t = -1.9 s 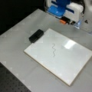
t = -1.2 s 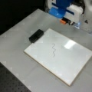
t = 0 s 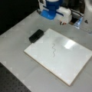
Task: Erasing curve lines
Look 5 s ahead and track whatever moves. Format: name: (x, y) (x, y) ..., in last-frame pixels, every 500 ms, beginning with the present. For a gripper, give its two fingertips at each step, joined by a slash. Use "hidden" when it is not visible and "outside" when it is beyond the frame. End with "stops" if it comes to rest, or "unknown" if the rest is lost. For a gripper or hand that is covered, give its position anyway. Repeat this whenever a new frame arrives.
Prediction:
gripper: (51, 19)/(61, 24) (45, 14)/(54, 20) (42, 16)/(50, 21) (36, 17)/(45, 22) (34, 20)/(42, 24) (33, 23)/(41, 27) (33, 26)/(42, 30) (33, 29)/(41, 32) (33, 30)/(40, 34) (33, 31)/(41, 35) (33, 34)/(41, 38)

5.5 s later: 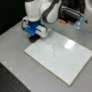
black whiteboard eraser: (36, 36) (36, 36) (36, 36) (36, 36) (36, 36) (36, 36) (36, 36) (36, 36) (37, 34) (38, 33) (44, 34)
gripper: (33, 34)/(41, 38) (32, 34)/(40, 38) (32, 34)/(40, 38) (34, 35)/(39, 37) (34, 35)/(39, 37) (34, 35)/(39, 37) (34, 35)/(39, 37) (35, 34)/(38, 37) (36, 32)/(39, 35) (37, 30)/(40, 34) (43, 32)/(45, 36)

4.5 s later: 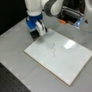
black whiteboard eraser: (39, 33) (44, 35) (49, 35) (50, 36) (50, 37) (52, 38) (53, 38) (53, 39) (53, 41) (52, 44) (52, 44)
gripper: (38, 30)/(40, 34) (43, 33)/(46, 37) (48, 33)/(51, 38) (49, 34)/(51, 38) (50, 35)/(51, 39) (51, 36)/(53, 40) (52, 36)/(54, 40) (52, 38)/(54, 41) (52, 39)/(54, 43) (52, 42)/(54, 45) (52, 42)/(53, 46)

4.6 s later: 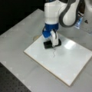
black whiteboard eraser: (52, 44) (52, 44) (52, 44) (53, 45) (53, 45) (53, 47) (54, 49) (54, 53) (54, 58) (55, 61) (54, 60)
gripper: (52, 42)/(54, 45) (52, 42)/(53, 46) (52, 43)/(53, 46) (52, 43)/(54, 46) (52, 43)/(54, 47) (52, 45)/(54, 48) (53, 47)/(56, 50) (53, 51)/(55, 55) (54, 56)/(55, 60) (54, 60)/(56, 64) (54, 58)/(55, 63)

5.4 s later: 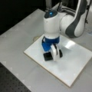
black whiteboard eraser: (53, 55) (50, 47) (46, 36) (42, 30) (38, 32) (34, 35) (34, 37) (33, 38) (33, 38) stops
gripper: (52, 53)/(54, 58) (50, 45)/(53, 49) (45, 34)/(49, 38) (40, 28)/(44, 31) (36, 29)/(41, 32) (32, 34)/(37, 37) (32, 36)/(37, 38) (32, 36)/(37, 38) (30, 35)/(38, 39) (30, 30)/(38, 35) (34, 27)/(41, 32)

